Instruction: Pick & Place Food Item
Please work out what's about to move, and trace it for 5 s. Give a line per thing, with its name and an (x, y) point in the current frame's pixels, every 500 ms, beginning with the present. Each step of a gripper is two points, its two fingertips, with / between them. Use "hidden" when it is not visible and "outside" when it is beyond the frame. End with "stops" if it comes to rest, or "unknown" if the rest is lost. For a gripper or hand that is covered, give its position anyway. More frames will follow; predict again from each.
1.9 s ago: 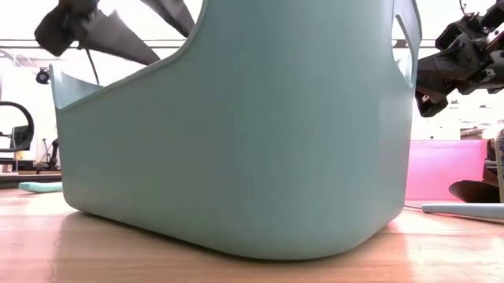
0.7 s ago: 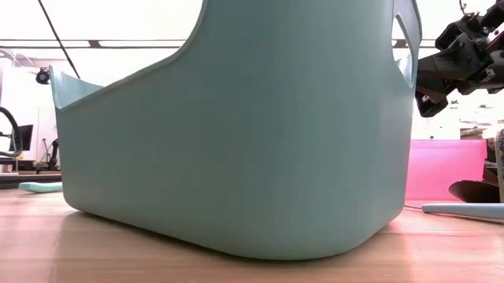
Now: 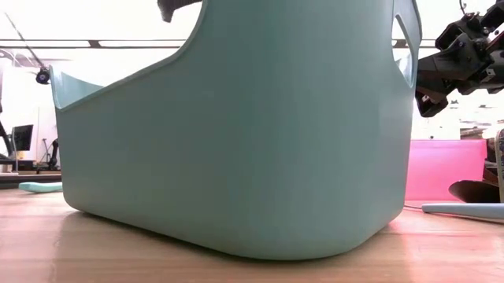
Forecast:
robot's left gripper: outside (164, 22)/outside (153, 37)/(147, 11) (153, 39)/(147, 13) (171, 52)/(173, 34) (242, 63)/(245, 51) (277, 92)/(278, 84) (292, 121)/(294, 116) (290, 131)/(292, 128) (315, 108)/(318, 98) (309, 119)/(313, 110)

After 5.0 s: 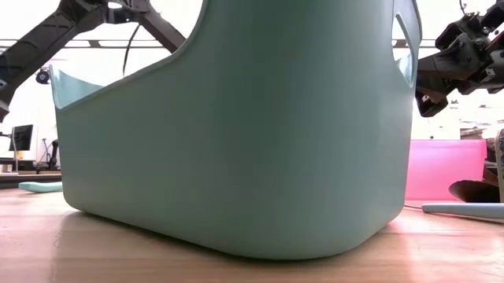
robot's left gripper: (309, 119)/(313, 110) (305, 121)/(308, 113) (287, 122)/(297, 112) (289, 109)/(300, 102) (273, 102)/(281, 91) (220, 82)/(223, 68) (177, 72)/(174, 53) (163, 74)/(155, 52) (163, 74)/(155, 52) (161, 93)/(154, 71) (155, 113)/(150, 90)
robot's right gripper: (406, 70)/(400, 78) (406, 70)/(400, 78) (406, 70)/(400, 78) (406, 70)/(400, 78) (406, 70)/(400, 78) (406, 70)/(400, 78) (406, 70)/(400, 78) (406, 70)/(400, 78) (406, 70)/(400, 78) (406, 70)/(400, 78) (406, 60)/(400, 68)

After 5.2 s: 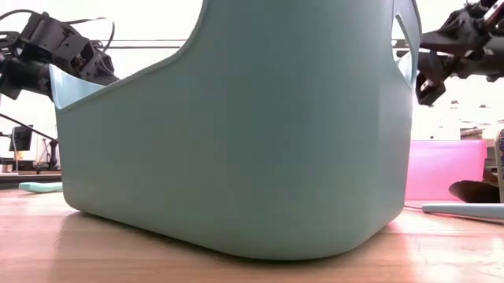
robot's right gripper: (404, 44)/(398, 54) (383, 53)/(382, 59) (323, 64)/(327, 71) (295, 105)/(307, 112) (295, 132)/(306, 136) (293, 135)/(302, 138) (294, 147)/(303, 150) (297, 158)/(305, 160) (298, 157)/(302, 158) (296, 145)/(300, 146) (298, 86)/(302, 89)

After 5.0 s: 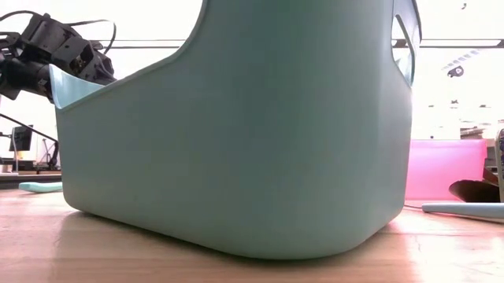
teal plastic basket: (246, 128) (246, 128) (246, 128) (246, 128) (246, 128) (252, 126) (255, 127) (259, 130) stops
robot's right gripper: (298, 86)/(302, 89) (309, 24)/(310, 31) (314, 2)/(312, 14) (289, 18)/(292, 33) (290, 46)/(298, 60) (278, 103)/(288, 112) (273, 117)/(285, 125) (264, 103)/(289, 122) (269, 27)/(287, 49) (317, 41)/(332, 52) (343, 78)/(354, 80)

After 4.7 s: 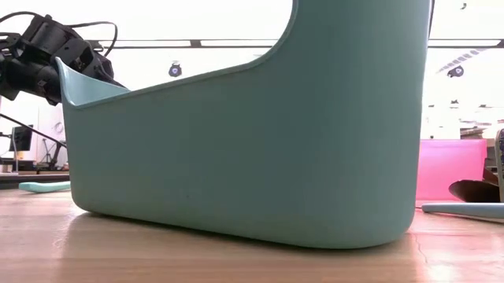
robot's right gripper: (337, 60)/(349, 65) (341, 96)/(353, 99) (342, 133)/(356, 135) (345, 155)/(360, 155) (348, 166)/(364, 167) (346, 167)/(362, 168) (349, 167)/(359, 168) (349, 167)/(360, 168) (349, 167)/(360, 168) (347, 150)/(358, 152) (342, 100)/(352, 106)

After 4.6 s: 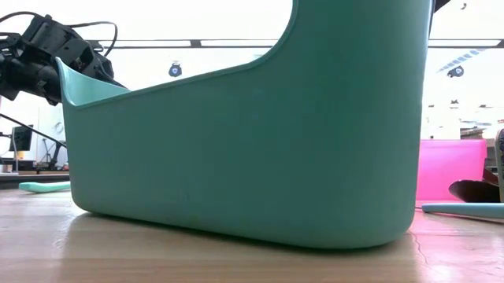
teal plastic basket: (261, 130) (261, 130) (261, 130) (261, 130) (261, 130) (261, 130) (261, 130) (261, 128) (261, 120) (262, 118) (267, 125)
shiny food package: hidden hidden hidden hidden (293, 22) (295, 46) hidden hidden hidden hidden hidden
robot's right gripper: (346, 142)/(357, 145) (341, 88)/(349, 95) (326, 31)/(331, 44) outside/(304, 18) (295, 7)/(311, 27) (295, 33)/(316, 51) (311, 76)/(333, 90) (318, 121)/(339, 130) (312, 134)/(334, 142) (306, 130)/(337, 143) (293, 74)/(321, 96)

